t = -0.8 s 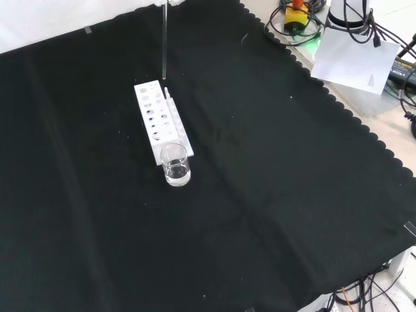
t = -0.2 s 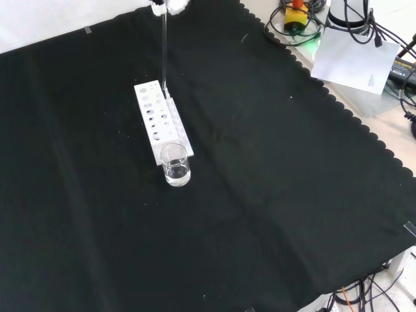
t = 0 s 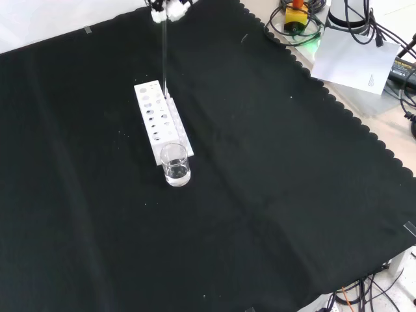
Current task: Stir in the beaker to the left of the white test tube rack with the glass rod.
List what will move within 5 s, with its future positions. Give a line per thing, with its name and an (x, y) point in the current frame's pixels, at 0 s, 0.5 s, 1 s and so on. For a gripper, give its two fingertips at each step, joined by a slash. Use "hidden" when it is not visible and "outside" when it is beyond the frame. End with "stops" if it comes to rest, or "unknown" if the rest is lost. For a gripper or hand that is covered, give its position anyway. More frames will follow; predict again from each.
glass stirring rod: (164, 48) (163, 76) (167, 90) (168, 106) (171, 117) (173, 126) (168, 129) (161, 132) (166, 128) (163, 131) (162, 128)
robot gripper: (160, 19)/(170, 16) (158, 50)/(168, 46) (161, 66)/(171, 60) (162, 86)/(171, 79) (164, 103)/(174, 97) (167, 116)/(176, 109) (161, 121)/(170, 113) (153, 123)/(162, 116) (160, 119)/(170, 111) (156, 123)/(166, 115) (154, 118)/(164, 110)

